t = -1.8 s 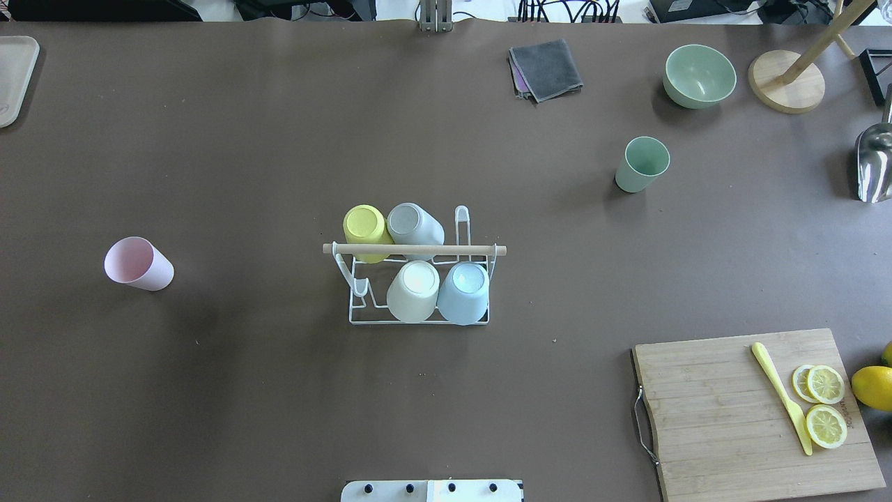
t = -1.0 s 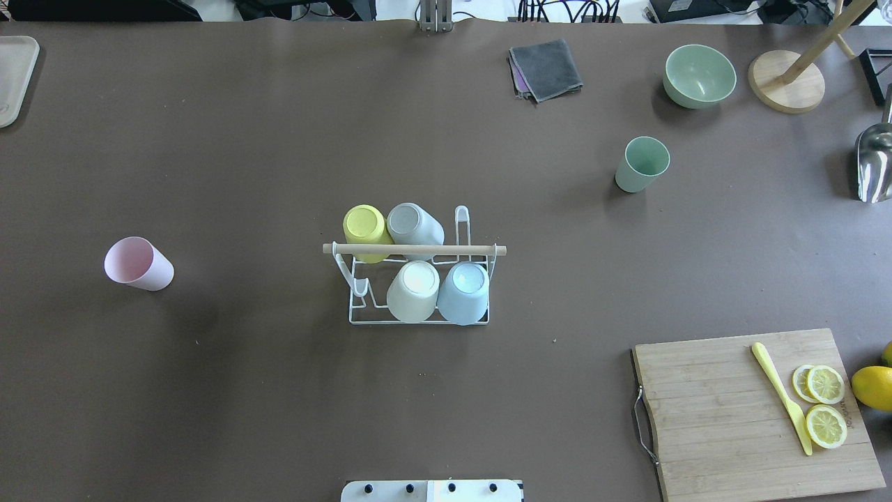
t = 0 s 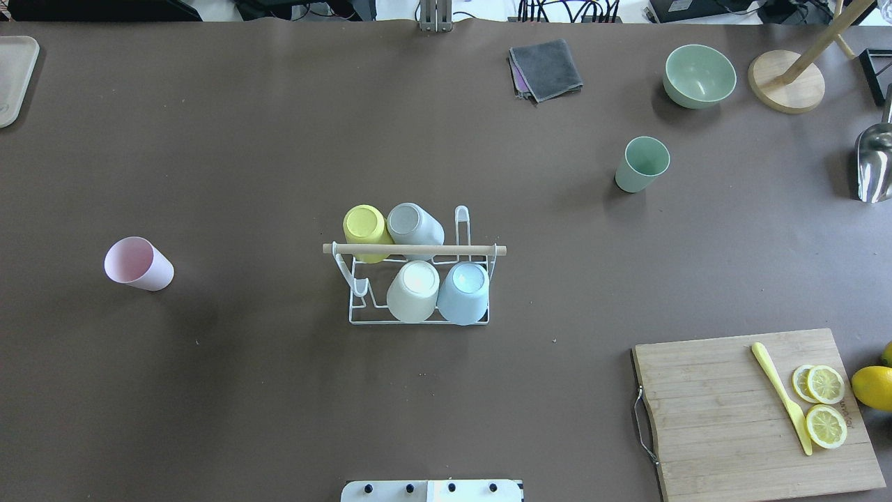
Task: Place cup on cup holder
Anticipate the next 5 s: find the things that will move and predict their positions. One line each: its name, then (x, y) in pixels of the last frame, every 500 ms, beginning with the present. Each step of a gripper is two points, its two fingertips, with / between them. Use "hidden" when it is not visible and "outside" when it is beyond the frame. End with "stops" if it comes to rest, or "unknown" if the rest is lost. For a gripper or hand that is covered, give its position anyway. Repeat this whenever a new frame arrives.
robot's left gripper: outside outside outside outside outside outside outside/(16, 133) (13, 106)/(53, 138) (30, 104)/(68, 136) (40, 107)/(77, 138) (65, 100)/(101, 132)
robot's right gripper: outside outside outside outside outside outside outside (777, 209)/(825, 194) (677, 182)/(728, 167) (641, 129)/(689, 115) (628, 122)/(673, 107)

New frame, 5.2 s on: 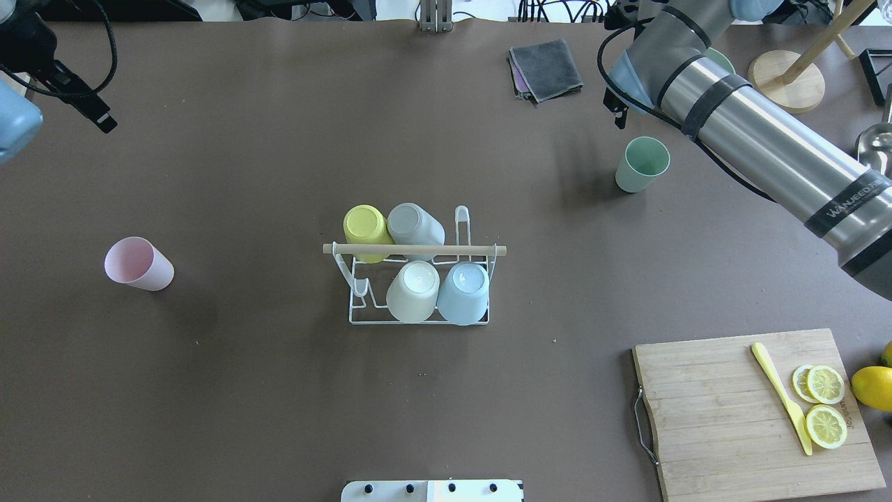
pink cup: (139, 264) (139, 264) (139, 264) (139, 264) (139, 264) (139, 264) (139, 264) (139, 264) hidden (123, 240) (126, 245)
mint green cup: (643, 165) (643, 165) (643, 165) (643, 165) (643, 165) (643, 165) (643, 164) (653, 145) (659, 105) (642, 80) (603, 85)
robot's left gripper: (71, 99)/(109, 128) (49, 114)/(95, 138) (28, 168)/(84, 190) (70, 218)/(124, 243) (107, 235)/(143, 270) (124, 230)/(154, 264) (126, 236)/(156, 270) (126, 245)/(155, 279) (123, 257)/(145, 284) (109, 244)/(131, 270) (111, 233)/(137, 258)
robot's right gripper: (621, 128)/(664, 114) (605, 150)/(647, 135) (608, 161)/(648, 144) (599, 172)/(638, 155) (605, 178)/(642, 159) (608, 182)/(647, 164) (620, 184)/(658, 163) (638, 175)/(664, 157) (646, 116)/(674, 99) (618, 97)/(644, 79) (578, 101)/(602, 79)

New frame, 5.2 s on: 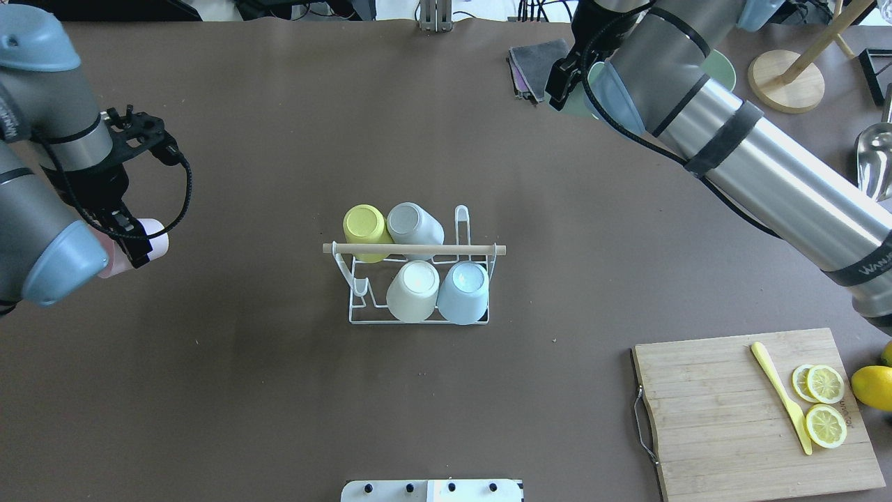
pink cup: (127, 247) (148, 240) (180, 233) (204, 230) (267, 264) (297, 272) (311, 266) (325, 260) (338, 252) (345, 254) (351, 258)
mint green cup: (588, 89) (540, 83) (504, 96) (486, 127) (458, 158) (452, 175) (458, 186) (464, 196) (465, 199) (468, 204) (471, 209)
robot's left gripper: (116, 235)/(140, 262) (148, 226)/(170, 255) (153, 212)/(174, 244) (203, 215)/(228, 248) (262, 245)/(294, 276) (297, 269)/(334, 300) (321, 267)/(360, 296) (315, 246)/(356, 272) (327, 235)/(367, 260) (332, 238)/(372, 261) (339, 242)/(378, 265)
robot's right gripper: (558, 106)/(583, 84) (503, 100)/(528, 77) (484, 76)/(506, 52) (463, 130)/(483, 104) (425, 159)/(448, 134) (421, 189)/(443, 164) (422, 205)/(442, 180) (441, 199)/(461, 174) (444, 199)/(464, 173) (444, 206)/(462, 181) (449, 208)/(467, 182)

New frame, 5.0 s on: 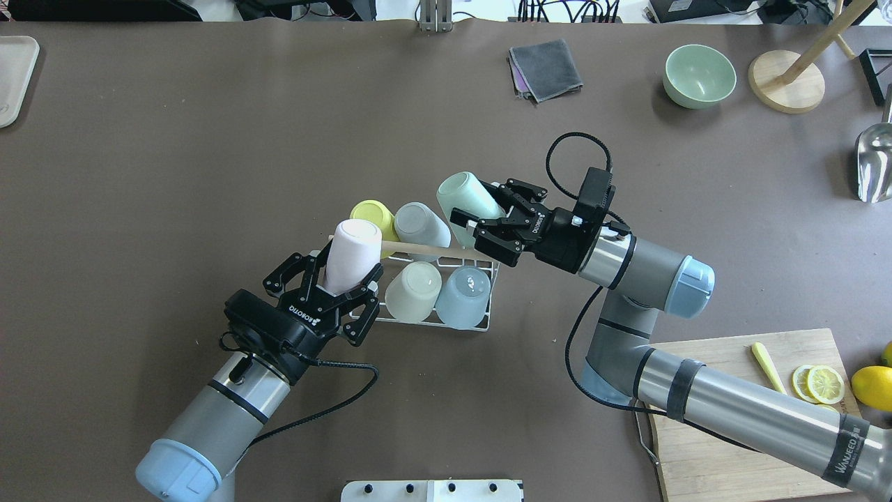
pink cup: (351, 258) (355, 269) (362, 296) stops
mint green cup: (471, 209) (469, 229) stops
robot's left gripper: (339, 243)/(378, 265) (330, 245)/(382, 275) (326, 235)/(379, 266) (264, 181)/(312, 219) (107, 131)/(159, 154) outside outside outside outside outside outside
robot's right gripper: (450, 209)/(468, 182) (461, 191)/(486, 157) (476, 117)/(506, 86) (485, 66)/(523, 43) (526, 64)/(568, 48) (640, 110)/(696, 99) (766, 160)/(824, 154) outside outside outside outside

